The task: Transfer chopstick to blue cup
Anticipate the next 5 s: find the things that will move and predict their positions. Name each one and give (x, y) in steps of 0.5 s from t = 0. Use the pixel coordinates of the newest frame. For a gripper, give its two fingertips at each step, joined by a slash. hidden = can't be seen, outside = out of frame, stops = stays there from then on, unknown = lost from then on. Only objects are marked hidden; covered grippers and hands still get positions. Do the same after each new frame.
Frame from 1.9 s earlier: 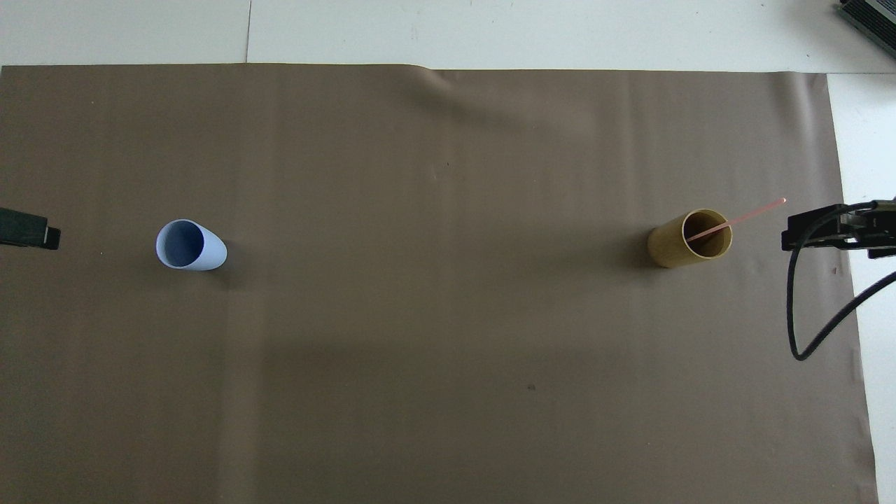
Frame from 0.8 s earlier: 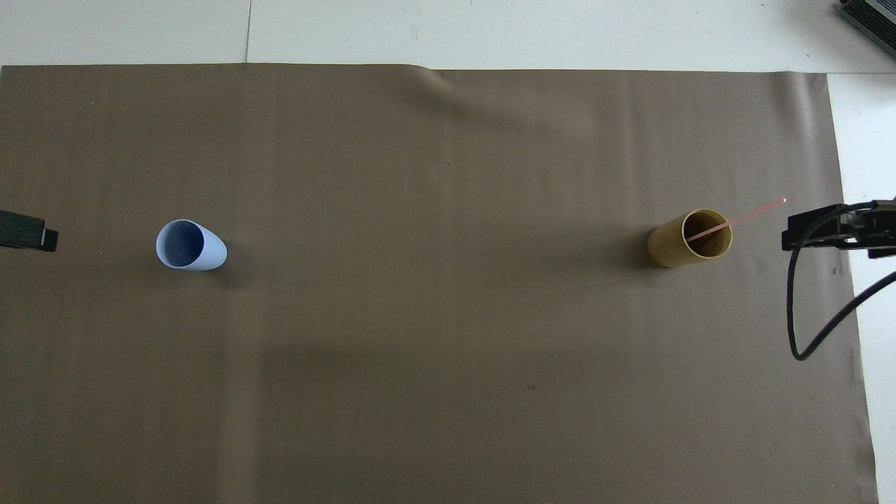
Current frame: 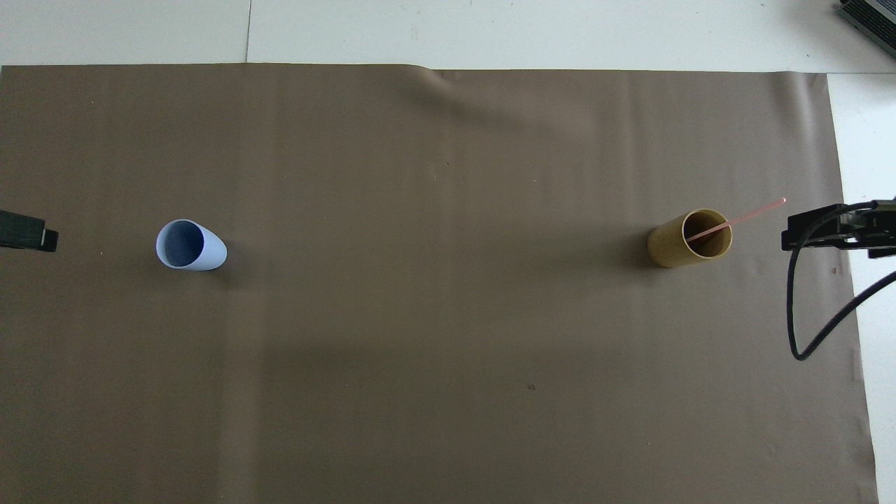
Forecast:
robot's left gripper: (48, 238)/outside (48, 238)/outside (48, 238)/outside (48, 238)/outside (48, 238)/outside (70, 239)/outside (79, 226)/outside (123, 219)/(51, 213) (155, 222)/(90, 217) (166, 217)/(106, 214) (172, 229)/(116, 227)

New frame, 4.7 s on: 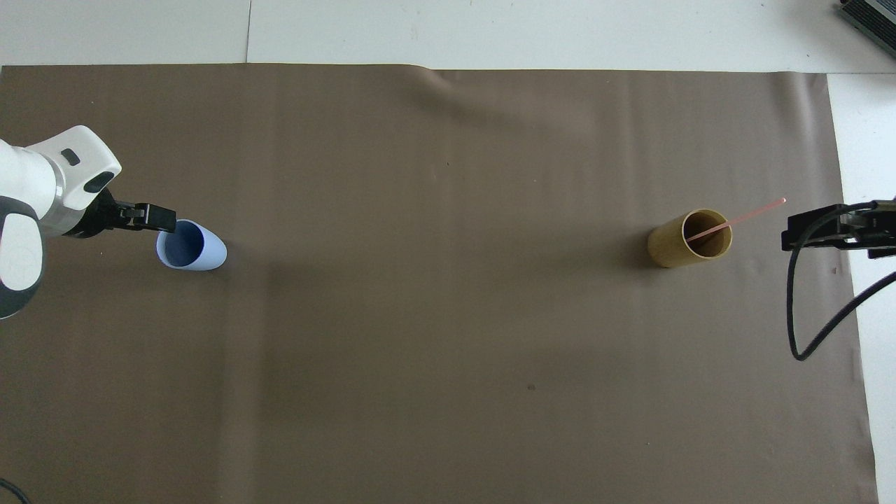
blue cup: (190, 245) (190, 245) (191, 245) (193, 243) (256, 249) (375, 279) (442, 308) stops
robot's left gripper: (169, 222)/(111, 219) (175, 229)/(120, 227) (188, 241)/(138, 239) (171, 242)/(164, 242) (215, 233)/(213, 233) (372, 276)/(369, 276) (431, 305)/(417, 303) (443, 288)/(389, 284) (308, 262)/(244, 260) (106, 219)/(30, 213) (33, 211)/outside
robot's right gripper: (872, 247)/(790, 240) (872, 247)/(790, 240) (872, 247)/(790, 240) (872, 247)/(790, 240) (872, 247)/(790, 240) (872, 247)/(790, 240) (872, 247)/(790, 240) (872, 247)/(790, 240) (872, 247)/(790, 240) (873, 247)/(791, 240) (848, 213)/(772, 204)

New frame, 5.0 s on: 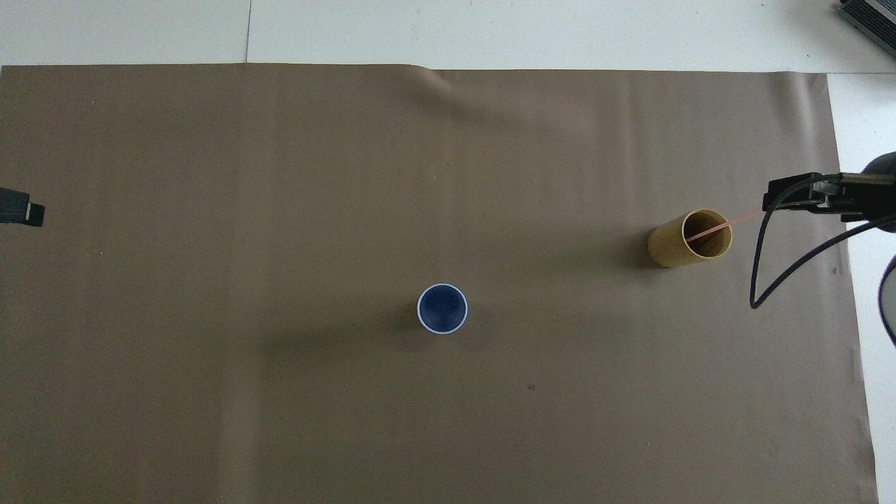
pink chopstick: (725, 225) (725, 225) (725, 225) (725, 225) (725, 225) (726, 227) (731, 233) (738, 231) (766, 240) (760, 245) (692, 259)
tan bamboo holder: (690, 238) (690, 238) (690, 238) (690, 238) (690, 238) (692, 240) (703, 254) (717, 258) stops
robot's left gripper: (35, 212)/outside (54, 239)/outside (56, 250)/outside stops
robot's right gripper: (845, 211)/(770, 201) (808, 216)/(747, 195) (795, 214)/(741, 193) (779, 211)/(750, 199) (778, 207)/(754, 198) (774, 205)/(757, 198) (770, 198)/(763, 196) (774, 197)/(768, 194) (816, 192)/(809, 190) (855, 193)/(846, 192) (727, 208)/(719, 208)

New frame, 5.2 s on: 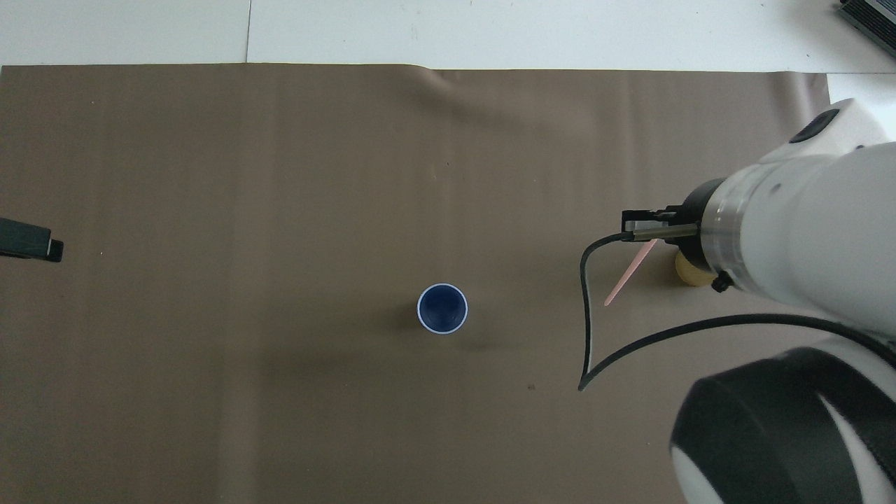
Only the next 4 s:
pink chopstick: (633, 270) (502, 274) (460, 280) (449, 282) stops
robot's right gripper: (661, 220)/(652, 220) (518, 232)/(510, 231) (473, 233)/(466, 232) (458, 240)/(451, 239) (468, 246)/(445, 244) (500, 241)/(430, 233) (632, 205)/(557, 186) (753, 217)/(673, 186) (880, 229)/(797, 197)

